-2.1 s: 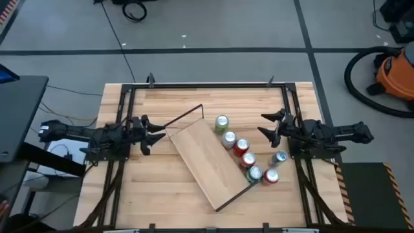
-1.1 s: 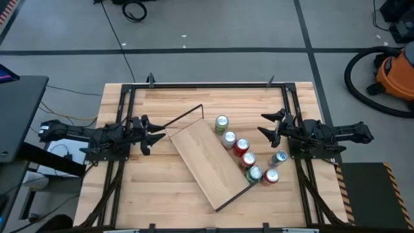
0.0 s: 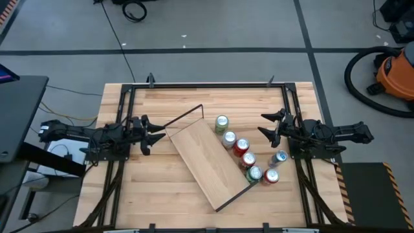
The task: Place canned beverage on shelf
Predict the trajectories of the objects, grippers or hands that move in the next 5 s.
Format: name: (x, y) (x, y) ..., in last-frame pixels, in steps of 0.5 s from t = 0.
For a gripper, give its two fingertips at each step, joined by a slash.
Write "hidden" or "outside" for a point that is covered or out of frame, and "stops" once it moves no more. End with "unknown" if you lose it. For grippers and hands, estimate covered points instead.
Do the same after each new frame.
robot's left gripper: (165, 128)/(165, 135) (165, 128)/(165, 135) (165, 128)/(165, 135) (165, 128)/(165, 135) (161, 122)/(160, 128) (160, 121)/(160, 128) (156, 114)/(155, 122) (155, 111)/(156, 119) (158, 107)/(159, 116) (158, 101)/(162, 109) (159, 101)/(163, 109)
robot's right gripper: (257, 127)/(261, 114) (257, 127)/(261, 114) (257, 127)/(261, 114) (257, 127)/(261, 114) (257, 127)/(261, 114) (258, 124)/(261, 113) (261, 117)/(264, 110) (258, 124)/(259, 114) (243, 129)/(248, 117) (235, 139)/(239, 125) (221, 130)/(226, 115)

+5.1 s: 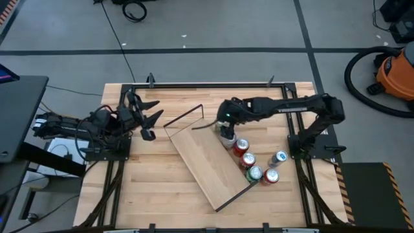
light green can: (221, 125) (221, 125) (221, 125) (216, 127) (215, 140) (223, 162) (230, 173) (234, 175) (237, 177) hidden (237, 176)
robot's right gripper: (220, 128)/(225, 114) (220, 128)/(223, 114) (219, 128)/(223, 116) (217, 122)/(222, 110) (214, 144)/(219, 131) (222, 161)/(231, 149) (227, 177)/(238, 167) (229, 178)/(239, 168) (232, 180)/(243, 168) (230, 180)/(243, 167) (228, 176)/(238, 161)

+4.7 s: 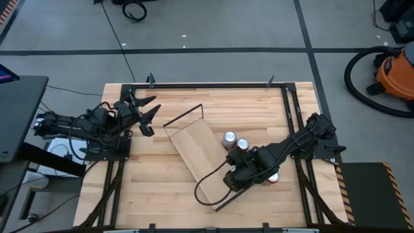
silver can: (228, 140) (228, 140) (228, 140) (228, 140) hidden hidden (228, 140) (228, 140) hidden hidden (209, 178)
robot's right gripper: (229, 175)/(242, 162) (227, 175)/(236, 161) (228, 167)/(239, 155) (235, 166)/(247, 154) (230, 153)/(240, 140) (224, 142)/(230, 128) (229, 144)/(235, 131) (230, 141)/(235, 130) (223, 142)/(231, 131) (218, 169)/(228, 158) (211, 182)/(220, 170)

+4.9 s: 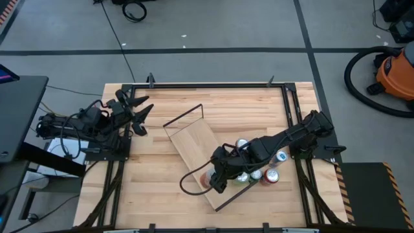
silver can: (209, 178) hidden hidden hidden hidden hidden (222, 186) (223, 187) (223, 188) stops
robot's right gripper: (211, 180)/(220, 169) (208, 184)/(217, 172) (217, 187)/(226, 175) (220, 190)/(227, 177) (220, 190)/(227, 175) (217, 192)/(226, 177) (208, 178)/(216, 162) (217, 176)/(224, 161) (224, 179)/(231, 164) (227, 158)/(235, 143) (234, 144)/(241, 130)

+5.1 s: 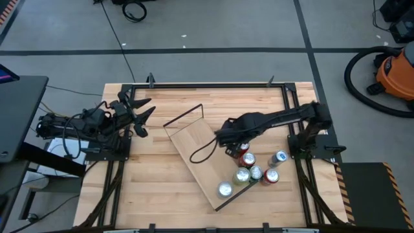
red can: (241, 148) (241, 148) (241, 148) (241, 141) (224, 145) (217, 159) (211, 172) (213, 177) (213, 175) stops
robot's right gripper: (234, 145)/(241, 131) (237, 149)/(245, 136) (237, 148)/(245, 137) (236, 142)/(244, 132) (223, 145)/(231, 135) (211, 165)/(219, 153) (208, 173)/(215, 160) (208, 179)/(215, 164) (205, 176)/(214, 162) (204, 166)/(213, 152) (211, 161)/(221, 147)

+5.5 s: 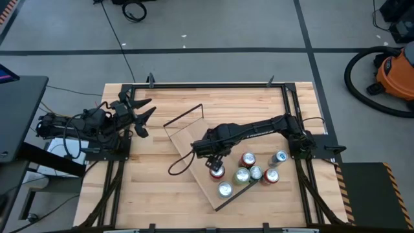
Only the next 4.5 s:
robot's right gripper: (218, 159)/(226, 145) (220, 163)/(227, 148) (218, 170)/(225, 155) (219, 158)/(225, 143) (232, 145)/(240, 131) (259, 152)/(271, 141) (273, 153)/(286, 144) (274, 159)/(287, 150) (274, 162)/(287, 154) (275, 160)/(285, 153)

